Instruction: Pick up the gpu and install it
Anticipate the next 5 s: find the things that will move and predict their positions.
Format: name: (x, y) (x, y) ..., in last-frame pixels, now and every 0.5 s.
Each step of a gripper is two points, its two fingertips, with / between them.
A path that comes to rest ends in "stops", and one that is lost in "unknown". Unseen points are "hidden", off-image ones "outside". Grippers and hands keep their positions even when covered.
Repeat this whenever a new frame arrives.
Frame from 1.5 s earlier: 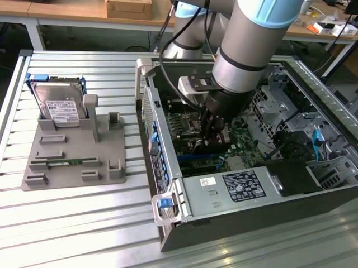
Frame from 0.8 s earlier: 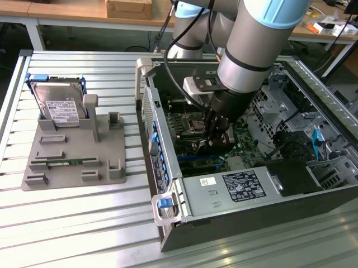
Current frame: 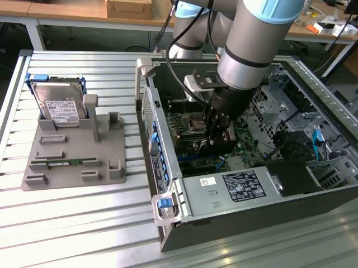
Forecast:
black graphics card: (216, 147) (214, 147) (213, 146) (211, 145) (210, 145) stops
gripper: (207, 143)/(210, 149) (206, 142)/(208, 147) (203, 140)/(206, 145) (201, 140)/(203, 145) (200, 138)/(203, 144) (200, 139)/(203, 144) (198, 139)/(200, 144) stops

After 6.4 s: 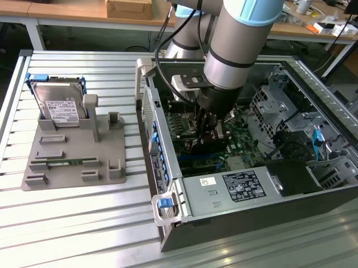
gripper: (197, 141)/(199, 147) (198, 141)/(200, 146) (198, 141)/(200, 146) (198, 141)/(200, 147) (198, 141)/(200, 147) (197, 142)/(200, 147) (197, 142)/(199, 147) (197, 143)/(199, 148) (197, 142)/(199, 149) (198, 134)/(202, 144) (203, 129)/(204, 130)

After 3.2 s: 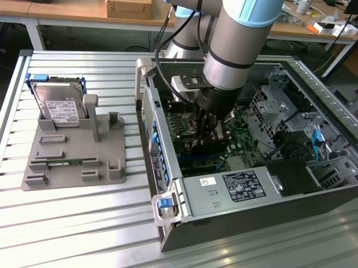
gripper: (197, 142)/(199, 148) (197, 143)/(199, 148) (196, 140)/(200, 150) (201, 133)/(203, 137) (204, 126)/(205, 127) (206, 123)/(206, 123) (207, 123)/(207, 123) (203, 126)/(203, 126) (191, 135)/(191, 135) (187, 139)/(187, 139) (186, 141)/(186, 141)

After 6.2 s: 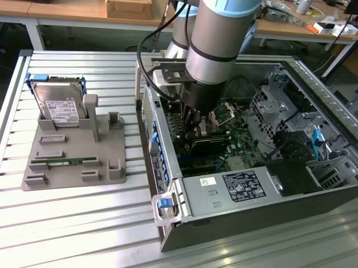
gripper: (186, 139)/(186, 140) (187, 136)/(187, 136) (186, 136)/(186, 136) (185, 138)/(185, 138) (184, 139)/(184, 139) (184, 139)/(184, 140) (184, 140)/(184, 140) (184, 141)/(184, 141) (187, 134)/(187, 134) (201, 131)/(202, 131) (216, 131)/(216, 131)

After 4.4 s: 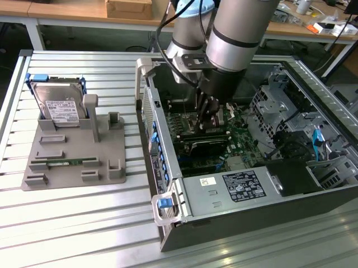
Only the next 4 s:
gripper: (198, 132)/(199, 132) (215, 130)/(215, 130) (219, 134)/(219, 134) (218, 136)/(218, 137) (217, 138)/(217, 139) (217, 139)/(217, 139) (219, 134)/(219, 135) (226, 120)/(226, 121) (231, 110)/(231, 110)

